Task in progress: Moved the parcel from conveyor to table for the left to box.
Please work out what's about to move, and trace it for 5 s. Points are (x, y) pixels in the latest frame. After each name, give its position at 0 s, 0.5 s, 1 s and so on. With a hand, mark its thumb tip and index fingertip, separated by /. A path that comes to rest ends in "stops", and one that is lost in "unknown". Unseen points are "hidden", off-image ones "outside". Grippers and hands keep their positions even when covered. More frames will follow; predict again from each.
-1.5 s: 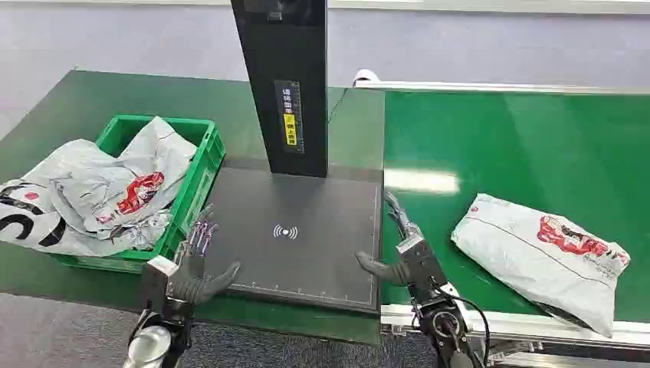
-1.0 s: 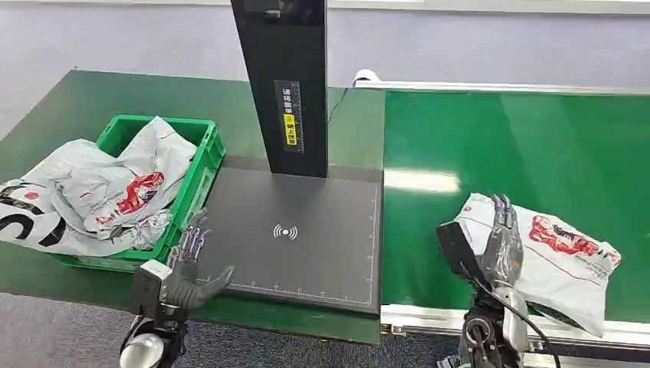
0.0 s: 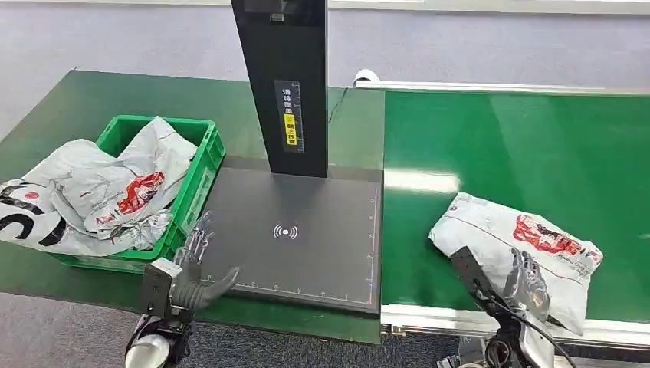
white plastic parcel with red print: (517, 256) (502, 252) (487, 247) (475, 214) (463, 181) (377, 220) (321, 242) (307, 244) (299, 246) (299, 245) (301, 237)
left robot hand: (238, 268)/(210, 212) (238, 267)/(210, 211) (238, 265)/(210, 209) (229, 268)/(201, 211) (220, 271)/(192, 212) (218, 259)/(189, 202) (223, 250)/(193, 193) (233, 247)/(201, 189) (246, 260)/(217, 200) (314, 320)/(310, 237) (310, 300)/(323, 242)
right robot hand: (493, 288)/(513, 249) (489, 280)/(504, 250) (485, 272)/(495, 251) (481, 241)/(499, 220) (476, 210)/(503, 189) (383, 234)/(391, 207) (322, 253)/(321, 219) (323, 255)/(334, 185) (333, 254)/(347, 197) (332, 255)/(344, 196) (333, 261)/(349, 203)

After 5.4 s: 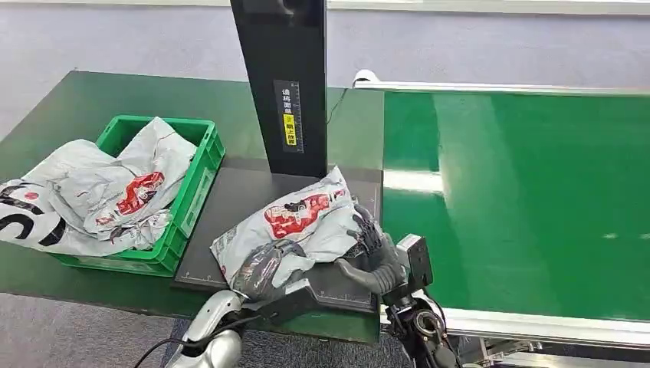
white plastic parcel with red print: (290, 233) (277, 231) (250, 189) (199, 163) (171, 159) (24, 117) (99, 138) (159, 156) (158, 157) stops
left robot hand: (297, 277)/(305, 254) (277, 266)/(283, 247) (234, 242)/(240, 225) (184, 201)/(189, 187) (150, 176)/(153, 163) (2, 161)/(0, 142) (89, 162)/(82, 148) (158, 164)/(146, 151) (158, 167)/(135, 144) (150, 173)/(113, 139) (111, 191)/(49, 141)

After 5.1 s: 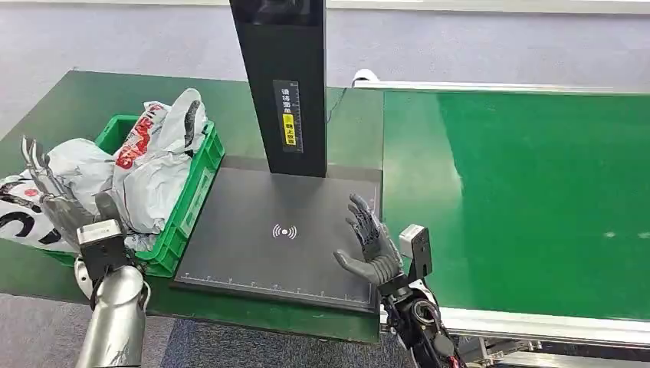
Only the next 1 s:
left robot hand: (103, 194)/(37, 141) (159, 208)/(145, 139) (244, 260)/(236, 193)
right robot hand: (335, 253)/(351, 195) (338, 249)/(354, 191) (344, 253)/(367, 189)

